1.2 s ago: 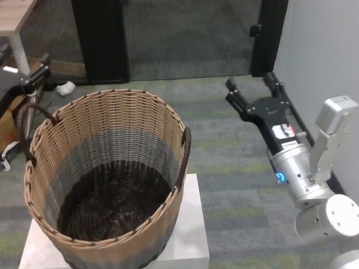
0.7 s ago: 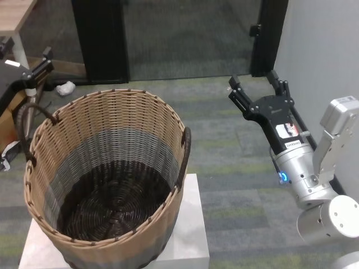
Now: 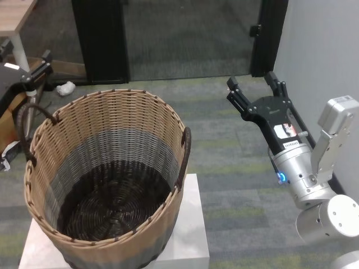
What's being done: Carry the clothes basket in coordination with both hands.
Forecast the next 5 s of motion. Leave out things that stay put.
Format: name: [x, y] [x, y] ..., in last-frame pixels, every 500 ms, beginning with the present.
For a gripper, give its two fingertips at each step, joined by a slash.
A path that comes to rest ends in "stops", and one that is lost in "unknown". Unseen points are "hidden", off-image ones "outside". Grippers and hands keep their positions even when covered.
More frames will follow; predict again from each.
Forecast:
robot's left gripper: [6, 34]/[44, 44] [6, 34]/[43, 44] [6, 35]/[43, 45] [6, 35]/[43, 45] [6, 35]/[43, 45] [6, 35]/[43, 45] [6, 35]/[43, 45] [6, 36]/[44, 46] [19, 59]/[56, 70] [40, 114]/[75, 128] [46, 141]/[79, 158]
robot's right gripper: [230, 78]/[263, 73] [230, 78]/[263, 73] [229, 78]/[263, 73] [229, 78]/[263, 73] [229, 78]/[263, 73] [229, 78]/[263, 73] [229, 78]/[263, 73] [230, 79]/[263, 74] [234, 95]/[267, 88] [251, 132]/[283, 119] [269, 154]/[300, 138]

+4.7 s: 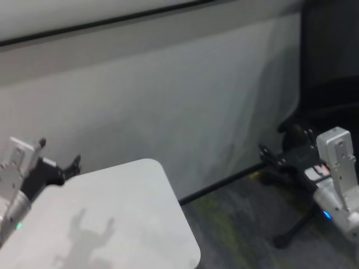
robot's left gripper: [44, 131]/[77, 146] [46, 142]/[79, 159] [45, 140]/[78, 157] stops
robot's right gripper: [260, 144]/[292, 130] [272, 156]/[302, 140] stops

